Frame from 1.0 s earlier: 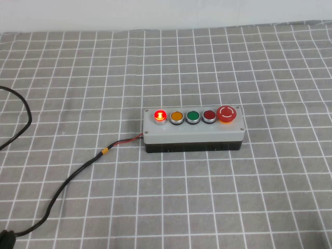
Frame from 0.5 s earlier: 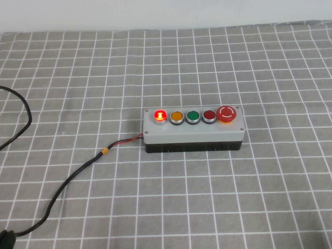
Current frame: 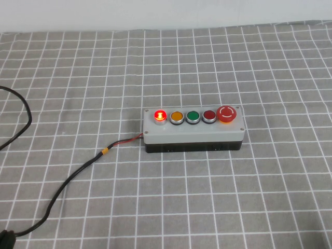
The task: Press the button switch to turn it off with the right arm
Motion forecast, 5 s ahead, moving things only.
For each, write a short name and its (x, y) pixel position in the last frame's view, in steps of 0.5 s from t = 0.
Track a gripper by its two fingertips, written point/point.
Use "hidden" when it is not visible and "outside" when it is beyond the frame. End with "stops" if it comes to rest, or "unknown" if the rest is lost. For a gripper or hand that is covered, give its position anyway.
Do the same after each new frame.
robot's right gripper: outside outside outside outside outside (256, 86)/(256, 86) (192, 86)/(192, 86) (164, 109)/(164, 109) (161, 110)/(161, 110) (161, 113)/(161, 113) (157, 85)/(157, 85)

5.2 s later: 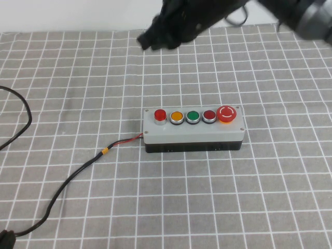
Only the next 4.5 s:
robot's right gripper: (154, 43)/(154, 43) outside outside outside outside outside outside outside outside outside

